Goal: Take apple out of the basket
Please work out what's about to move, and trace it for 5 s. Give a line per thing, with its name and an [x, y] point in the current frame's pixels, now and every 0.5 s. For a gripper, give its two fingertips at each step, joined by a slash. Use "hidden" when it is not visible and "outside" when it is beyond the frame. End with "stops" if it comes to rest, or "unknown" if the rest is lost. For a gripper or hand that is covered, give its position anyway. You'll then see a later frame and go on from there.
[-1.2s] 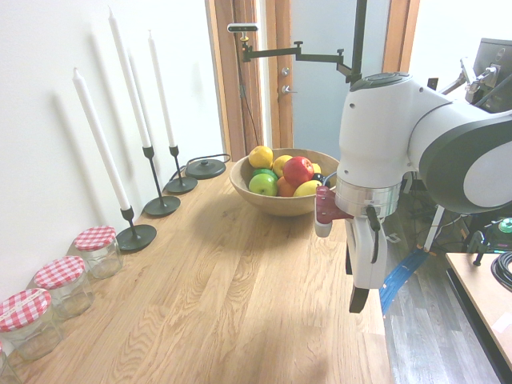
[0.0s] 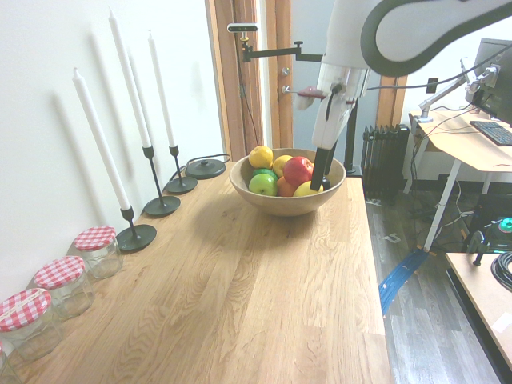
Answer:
red apple: [298, 171] [298, 171] [298, 171] [298, 171] [298, 171] [296, 168] [281, 153] [261, 147] [261, 188] [262, 228] [262, 260]
gripper: [323, 172]/[315, 186] [322, 147]/[310, 155] [316, 154]/[303, 161] [308, 162]/[295, 169] [304, 168]/[292, 176] [304, 169]/[292, 176] [289, 136]/[280, 140] [265, 144]/[257, 152] [263, 215]/[255, 231] [263, 245]/[255, 263] [267, 249]/[258, 267]

